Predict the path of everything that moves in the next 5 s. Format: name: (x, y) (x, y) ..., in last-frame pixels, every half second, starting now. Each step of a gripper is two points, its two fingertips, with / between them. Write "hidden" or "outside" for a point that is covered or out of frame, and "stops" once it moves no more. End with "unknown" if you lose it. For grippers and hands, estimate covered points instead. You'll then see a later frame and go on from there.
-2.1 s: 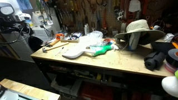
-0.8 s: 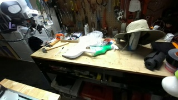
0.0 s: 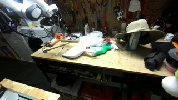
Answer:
gripper: (65, 27)/(59, 26) (76, 29)/(71, 28) (80, 29)/(76, 28) (83, 29)/(80, 28) (82, 34)/(82, 34) (79, 39)/(81, 37) (80, 40)/(81, 38) (80, 45)/(83, 42) (82, 49)/(86, 46) (83, 51)/(87, 47) (84, 52)/(87, 48)

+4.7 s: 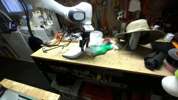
white plastic dustpan: (79, 49) (79, 49) (79, 49) (78, 49) (78, 49) (76, 48) (75, 45) (71, 40) (69, 37) (68, 35) (68, 34)
gripper: (83, 51)/(87, 48) (84, 52)/(88, 48) (83, 54)/(87, 50) (84, 54)/(86, 52) (85, 51)/(85, 51) (84, 48)/(84, 48) (80, 46)/(80, 46) (78, 41)/(78, 41) (76, 38)/(76, 38) (73, 36)/(73, 36) (73, 35)/(73, 35)

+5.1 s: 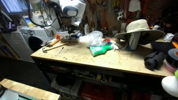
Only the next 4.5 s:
white plastic dustpan: (68, 34) (69, 34) (70, 34) (70, 34) (71, 34) (73, 35) stops
gripper: (73, 35)/(73, 35) (74, 35)/(74, 35) (74, 35)/(74, 35) (73, 35)/(73, 35) (74, 35)/(76, 34) (74, 35)/(79, 33) (76, 35)/(82, 31) (79, 34)/(83, 29) (82, 35)/(83, 30) (84, 35)/(82, 31)

